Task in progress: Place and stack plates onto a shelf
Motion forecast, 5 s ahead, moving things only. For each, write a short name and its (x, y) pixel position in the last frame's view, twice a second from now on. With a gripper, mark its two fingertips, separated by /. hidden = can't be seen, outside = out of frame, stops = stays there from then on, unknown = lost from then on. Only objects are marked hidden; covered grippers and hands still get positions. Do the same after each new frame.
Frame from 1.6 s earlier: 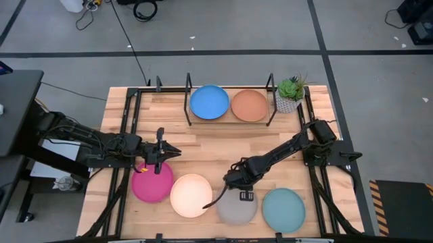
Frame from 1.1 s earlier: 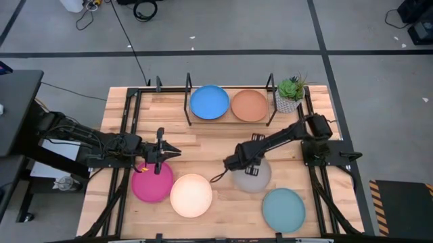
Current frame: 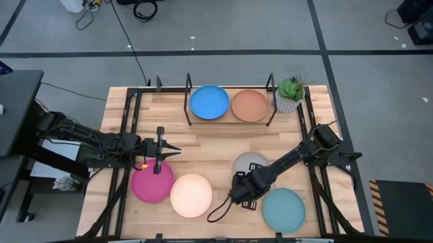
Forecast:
gray plate: (252, 171) (247, 174) (242, 176) (240, 177) (240, 176) (242, 167) (247, 140) (251, 113) (253, 103) stops
robot's right gripper: (249, 193)/(251, 185) (257, 191)/(258, 185) (257, 189)/(258, 184) (251, 198)/(250, 193) (252, 198)/(251, 194) (249, 189)/(249, 189) (254, 160)/(254, 160) (250, 131)/(250, 131) (254, 120)/(254, 120) (252, 120)/(252, 120) (251, 122)/(251, 120)

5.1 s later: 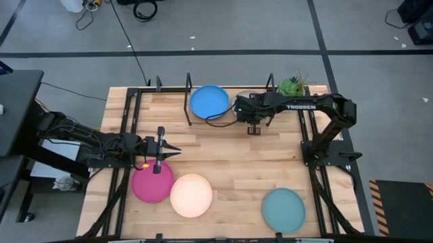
teal plate: (283, 210) (283, 210) (283, 210) (283, 210) (283, 210) (278, 194) (272, 178) (272, 178) (272, 178) (273, 178) (272, 174)
robot's right gripper: (250, 119)/(250, 117) (245, 140)/(245, 138) (253, 171)/(253, 169) (272, 190)/(271, 183) (275, 194)/(274, 188) (272, 175)/(271, 169) (264, 154)/(264, 149) (264, 191)/(265, 185) (264, 199)/(267, 190) (267, 198)/(269, 192) (268, 194)/(268, 194)

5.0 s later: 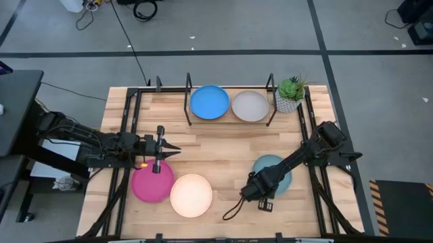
teal plate: (272, 174) (258, 151) (250, 133) (251, 123) (251, 113) (251, 106) stops
robot's right gripper: (268, 194)/(268, 194) (259, 178)/(259, 177) (252, 147)/(252, 146) (252, 126)/(252, 126) (251, 123)/(251, 122) (251, 124)/(251, 121) (252, 123)/(252, 119) (246, 119)/(246, 115) (244, 122)/(245, 118) (224, 158)/(223, 154) (226, 171)/(225, 167)

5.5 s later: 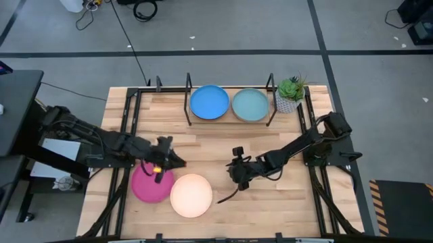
cream plate: (191, 196) (191, 196) (191, 196) (191, 196) (191, 196) (191, 196) (190, 195) (185, 192) (191, 187) (203, 178) (212, 169)
robot's left gripper: (186, 163)/(186, 165) (189, 185)/(189, 187) (192, 196)/(191, 201) (196, 212)/(196, 218) (186, 212)/(187, 218) (182, 215)/(182, 220) (180, 212)/(180, 216) (180, 214)/(180, 214) (189, 210)/(189, 210) (196, 199)/(196, 199) (202, 187)/(202, 187)
robot's right gripper: (227, 170)/(226, 166) (231, 164)/(231, 160) (234, 160)/(234, 156) (234, 158)/(234, 153) (231, 156)/(232, 152) (231, 156)/(230, 152) (230, 156)/(230, 152) (230, 157)/(230, 152) (231, 159)/(231, 154) (234, 167)/(234, 162) (238, 173)/(238, 169)

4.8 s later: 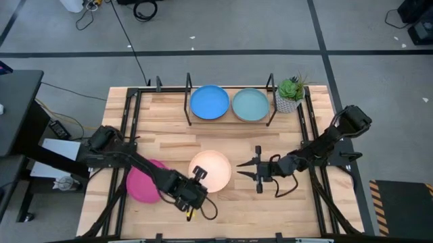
cream plate: (210, 171) (214, 165) (219, 159) (224, 157) (227, 156) (227, 155) (232, 141) (238, 124) (244, 107) (246, 106) (248, 105)
robot's left gripper: (200, 190)/(200, 190) (202, 185)/(202, 185) (207, 180)/(207, 180) (215, 177)/(215, 177) (219, 175)/(218, 176) (220, 165)/(218, 173) (204, 161)/(203, 168) (194, 163)/(194, 170) (189, 161)/(189, 167) stops
robot's right gripper: (237, 171)/(237, 166) (236, 176)/(235, 169) (235, 175)/(232, 168) (234, 163)/(233, 159) (234, 162)/(234, 161) (235, 161)/(234, 160) (236, 153)/(236, 152) (236, 127)/(236, 126) (245, 116)/(246, 114) (249, 116)/(250, 113) (246, 121)/(248, 114)

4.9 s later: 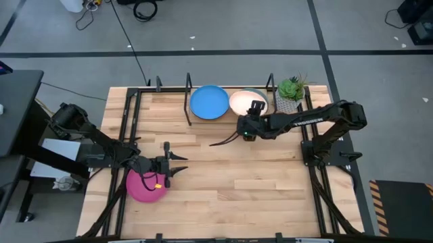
magenta plate: (147, 181) (147, 181) (147, 181) (147, 181) (147, 181) (147, 181) (147, 181) (154, 180) (181, 173) (195, 144) (209, 115)
robot's left gripper: (188, 160)/(188, 167) (188, 160)/(188, 167) (188, 165)/(188, 171) (173, 181)/(175, 186) (168, 187)/(172, 191) (166, 189)/(171, 193) (163, 188)/(168, 191) (164, 192)/(165, 192) (182, 198)/(182, 198) (198, 164)/(198, 164) (211, 138)/(211, 138)
robot's right gripper: (246, 118)/(247, 112) (249, 125)/(252, 118) (240, 143)/(242, 136) (236, 138)/(238, 131) (228, 133)/(231, 127) (229, 140)/(231, 133) (228, 141)/(229, 134) (228, 141)/(229, 134) (229, 143)/(230, 136) (233, 143)/(235, 136) (237, 147)/(239, 140)

